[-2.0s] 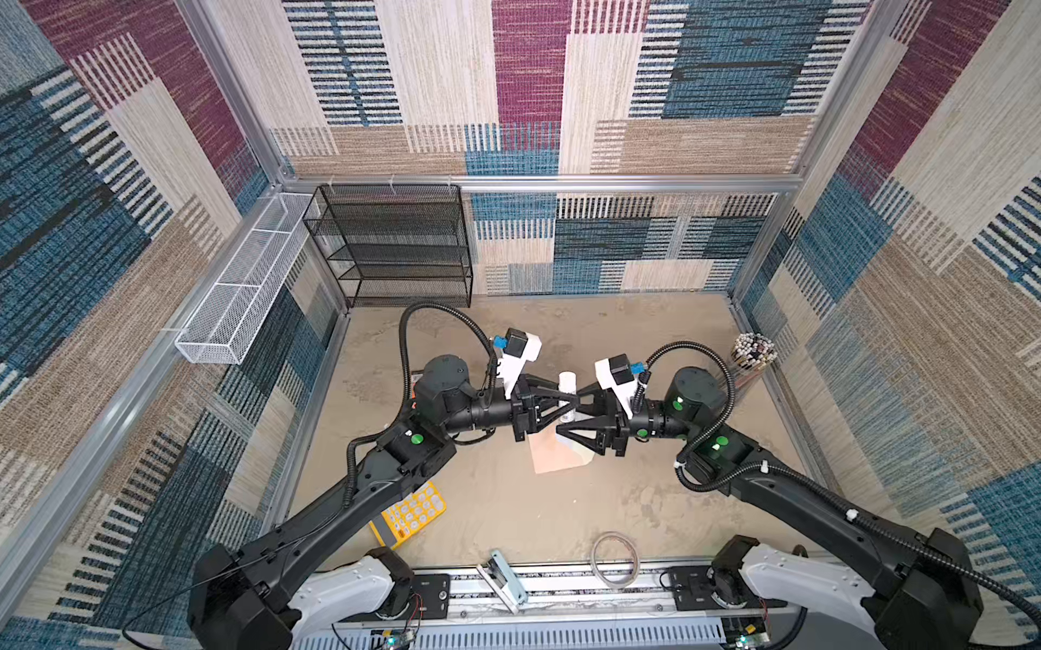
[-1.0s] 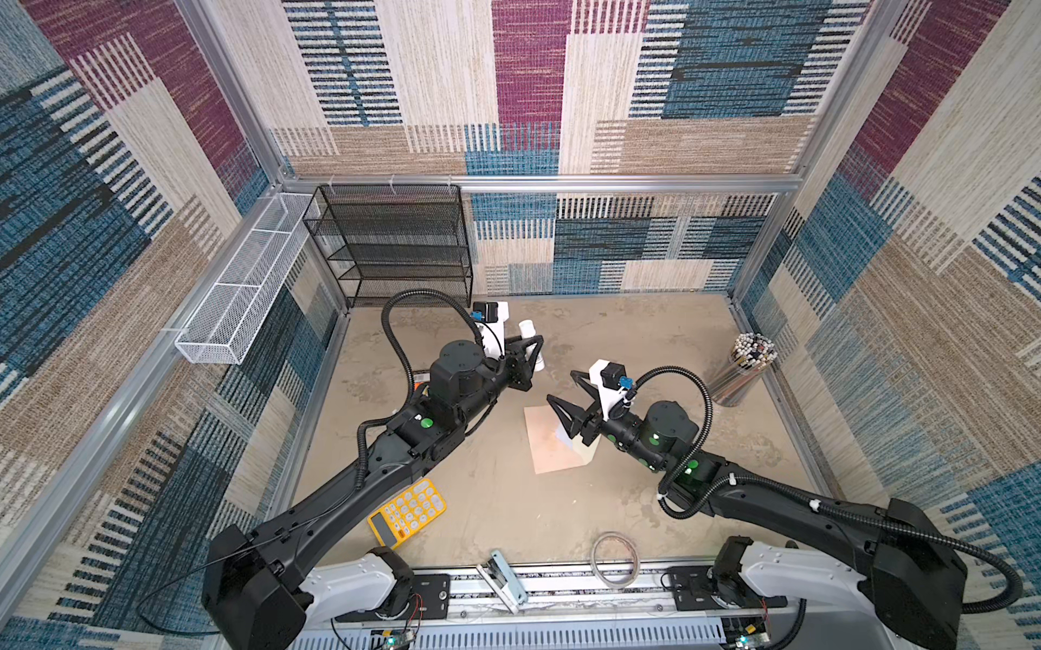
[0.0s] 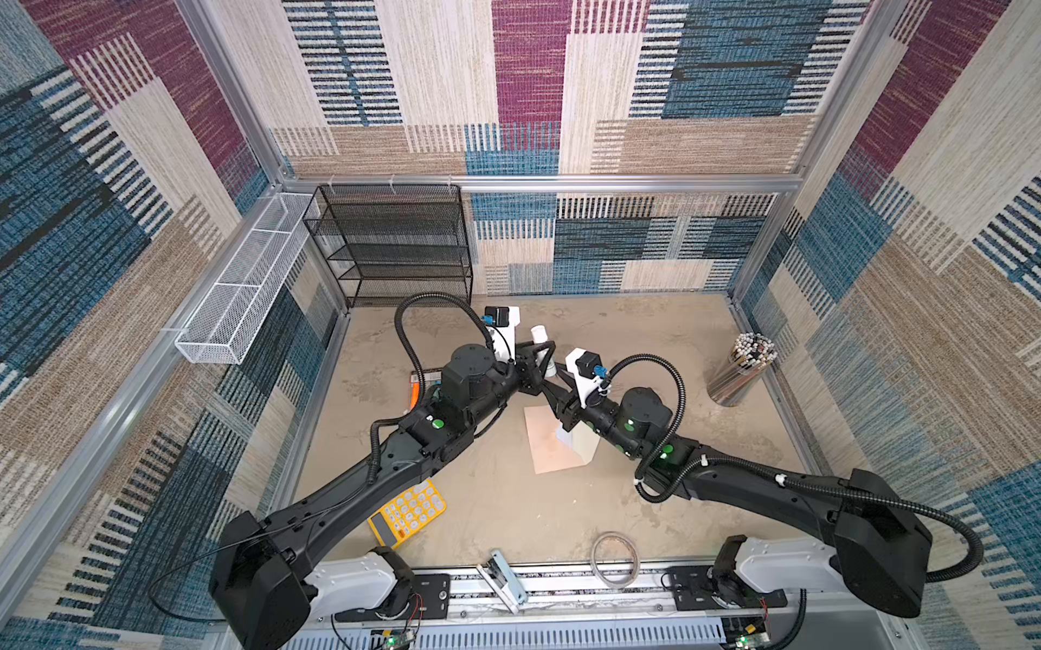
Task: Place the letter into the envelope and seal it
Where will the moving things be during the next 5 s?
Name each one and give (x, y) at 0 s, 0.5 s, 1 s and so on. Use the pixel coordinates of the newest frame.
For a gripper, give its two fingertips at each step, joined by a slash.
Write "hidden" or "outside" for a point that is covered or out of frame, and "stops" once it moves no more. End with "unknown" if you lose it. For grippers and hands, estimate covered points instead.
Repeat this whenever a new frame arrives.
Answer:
white glue stick: (543, 351) (546, 353) (558, 361) (573, 387) (556, 374) (546, 357) (546, 356) (546, 359) (548, 368) stops
robot's left gripper: (544, 343)/(553, 344) (546, 344)/(555, 346) (562, 352)/(569, 355) (582, 385)/(584, 391) (551, 356)/(558, 359) (546, 349)/(555, 350) (547, 349)/(556, 351) (549, 350)/(557, 352) (548, 358)/(557, 360) stops
robot's right gripper: (536, 379)/(551, 366) (542, 373)/(551, 366) (554, 382)/(562, 375) (565, 420)/(567, 411) (555, 423)/(568, 397) (543, 385)/(561, 369) (542, 378)/(551, 370) (548, 381)/(550, 379) (541, 396)/(555, 380) (544, 387)/(551, 379) (549, 387)/(556, 380)

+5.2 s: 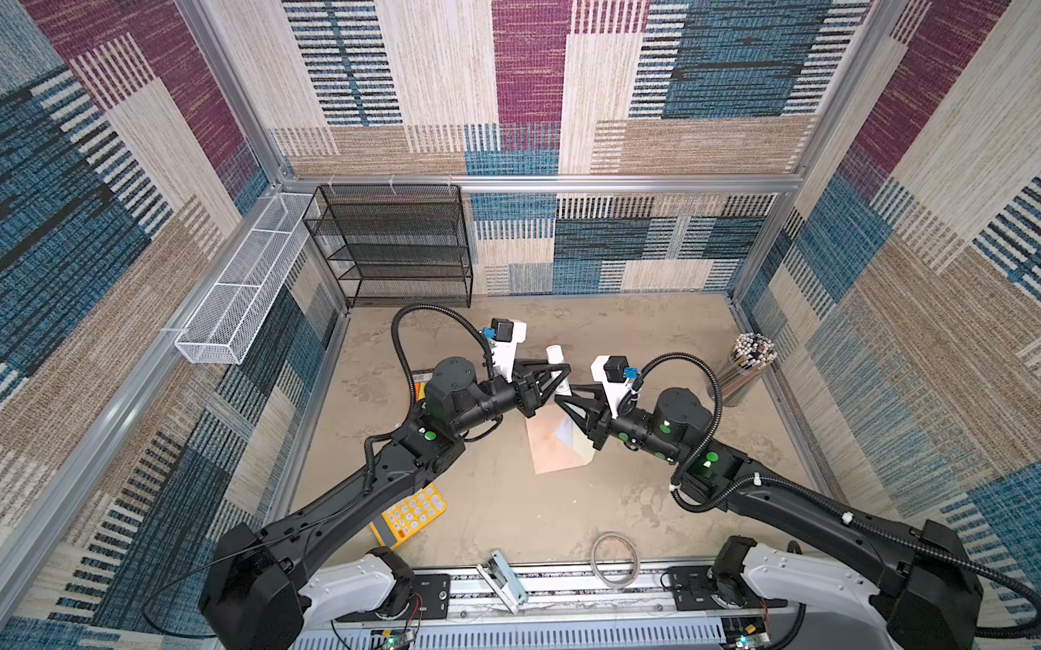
white glue stick: (560, 370) (566, 393) (534, 362) (536, 359) (539, 356) (546, 356) (559, 367) (566, 389) (547, 370) (545, 362) (549, 361)
robot's left gripper: (561, 364)/(567, 367) (573, 388)/(574, 394) (536, 354)/(543, 356) (535, 349)/(544, 350) (538, 349)/(547, 349) (546, 349)/(554, 350) (565, 362)/(571, 366) (578, 393)/(580, 399) (551, 363)/(557, 366) (543, 352)/(549, 349) (551, 356)/(555, 351)
robot's right gripper: (555, 397)/(561, 389) (563, 424)/(563, 416) (552, 426)/(563, 401) (537, 389)/(556, 371) (539, 379)/(548, 371) (544, 379)/(553, 372) (557, 395)/(563, 387) (565, 430)/(565, 420) (568, 419)/(582, 392) (558, 402)/(583, 375) (544, 388)/(567, 365)

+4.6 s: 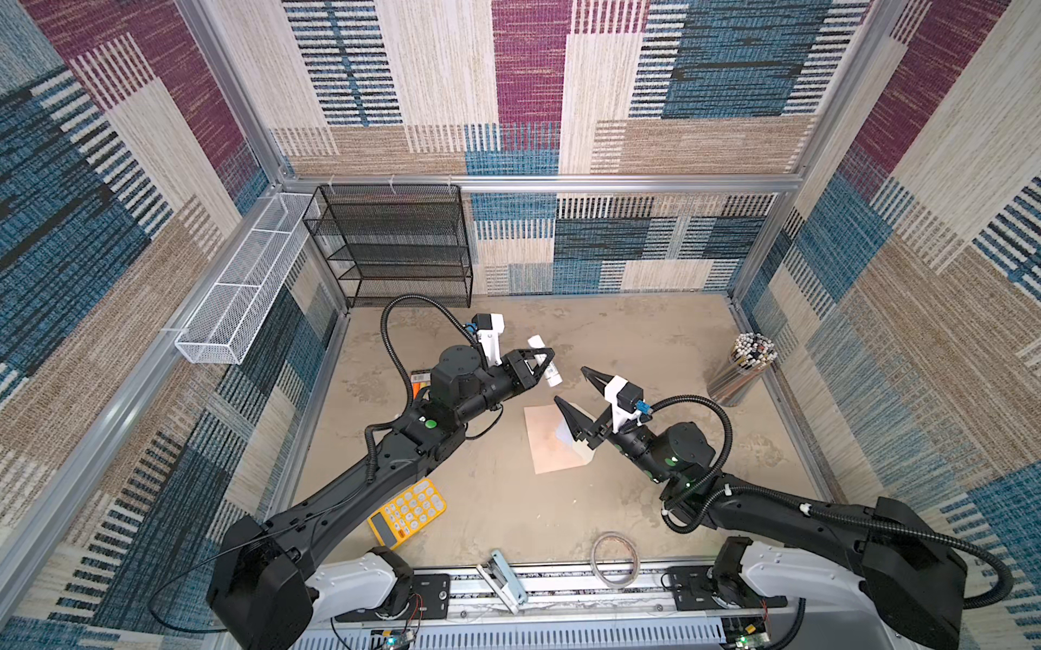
white glue stick: (545, 361) (550, 361) (553, 362) (551, 361) (582, 327) hidden hidden hidden hidden hidden hidden
robot's left gripper: (546, 355)/(551, 352) (552, 356)/(556, 352) (554, 359)/(557, 355) (555, 357)/(558, 352) (510, 362)/(528, 352) (531, 413)/(531, 413) (539, 418)/(540, 418) stops
robot's right gripper: (556, 397)/(582, 370) (543, 386)/(565, 365) (544, 370)/(557, 358) (548, 362)/(554, 357) (573, 328)/(583, 323) (569, 383)/(578, 381) (563, 404)/(572, 401) (551, 419)/(560, 417) (546, 429)/(555, 426) stops

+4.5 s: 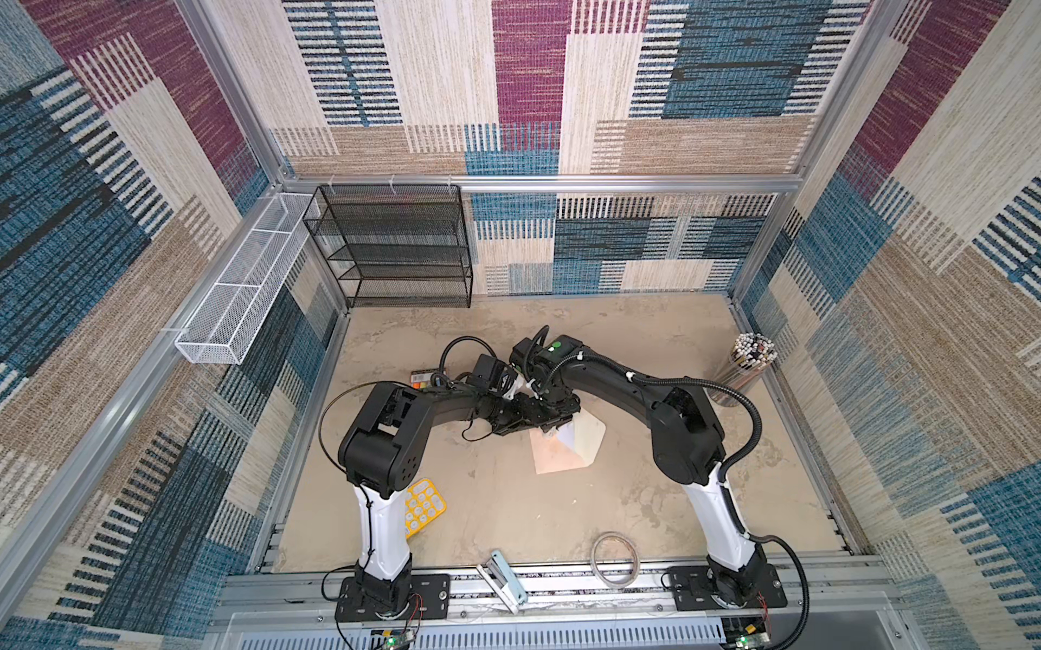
robot's right gripper: (547, 430)/(556, 426) (550, 432)/(558, 428) (551, 433)/(560, 429) (552, 430)/(561, 427) (563, 427)/(571, 424) (548, 421)/(556, 418) (556, 432)/(564, 428) (562, 430)/(570, 426) (569, 422)/(578, 418) (556, 420)/(565, 417) (556, 428)/(565, 424)

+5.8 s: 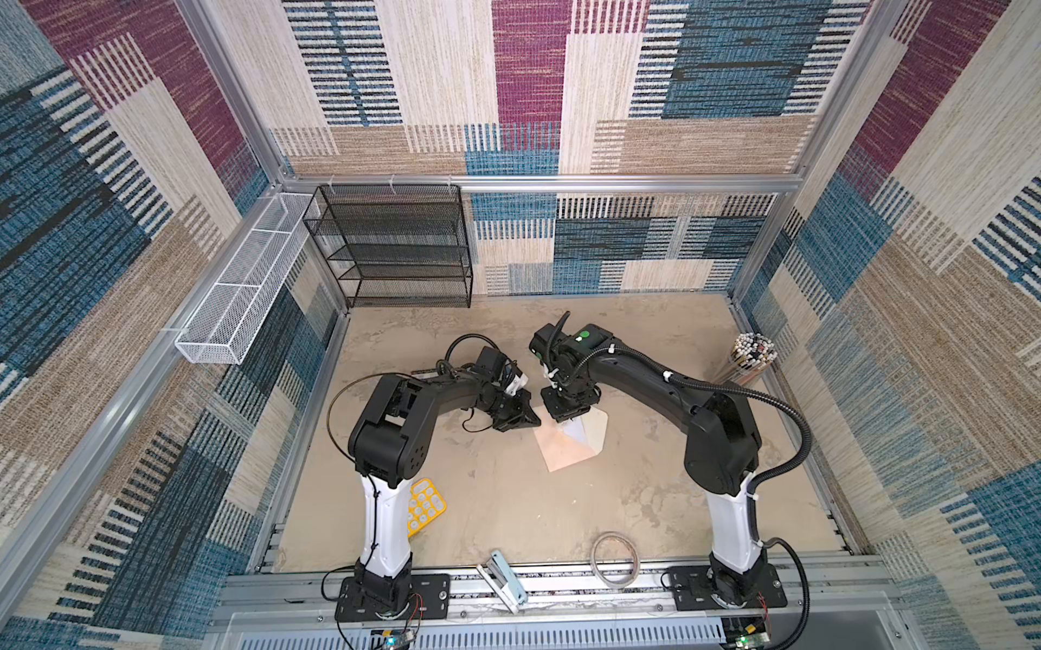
white glue stick: hidden hidden hidden hidden (603, 340) (599, 343) (595, 346) (589, 351) stops
robot's left gripper: (539, 426)/(539, 426) (537, 425)/(537, 425) (540, 401)/(549, 397) (536, 365)/(551, 358) (552, 355)/(573, 347) (572, 334)/(591, 324) (588, 326)/(595, 322) (586, 326)/(592, 324) (583, 339)/(591, 338) (585, 341)/(594, 340) (590, 348)/(598, 348)
robot's right gripper: (560, 419)/(568, 416) (567, 408)/(576, 405) (576, 392)/(585, 391) (589, 366)/(597, 364) (598, 338)/(604, 337) (593, 337)/(598, 335) (583, 341)/(589, 339) (581, 359)/(595, 351) (575, 371)/(591, 361) (575, 373)/(582, 368) (574, 370)/(581, 365)

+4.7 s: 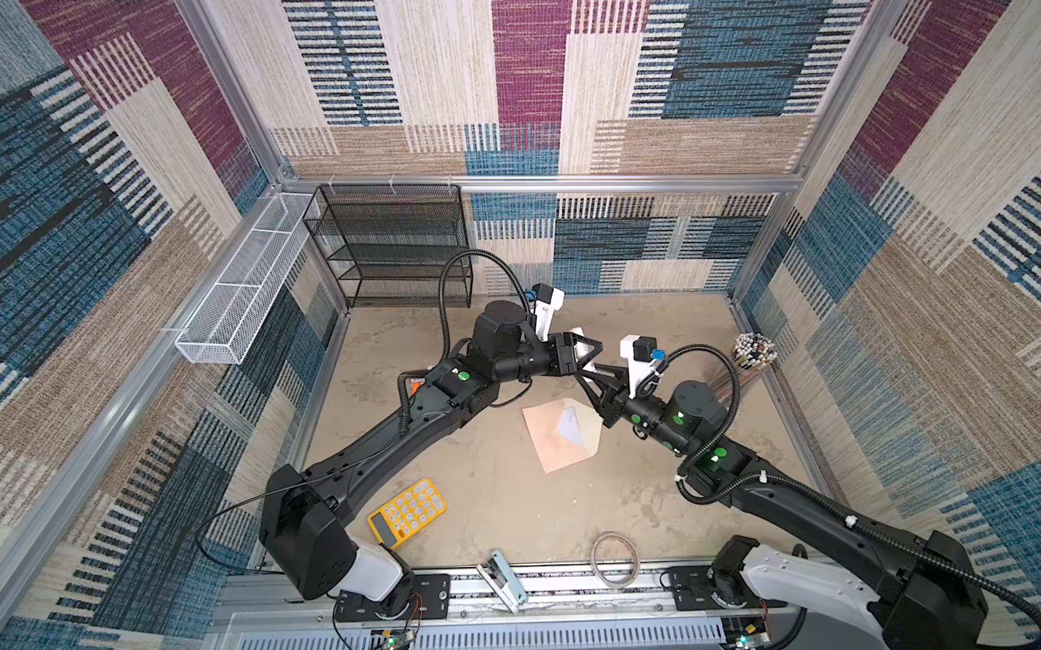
white glue stick: (584, 353) (580, 353) (556, 383) (528, 420) (524, 435) (527, 435) stops
robot's left gripper: (586, 347)/(601, 346) (590, 348)/(598, 348) (517, 355)/(526, 353) (524, 419)/(532, 415) (527, 434)/(535, 431) (531, 435)/(539, 432) (536, 432)/(543, 428) (535, 431)/(542, 428) (526, 432)/(534, 429) (532, 429)/(539, 426) (534, 427)/(542, 424)
robot's right gripper: (576, 371)/(582, 367) (573, 370)/(580, 365) (578, 373)/(598, 366) (572, 400)/(585, 398) (572, 421)/(584, 420) (572, 426)/(582, 425) (569, 426)/(575, 425) stops

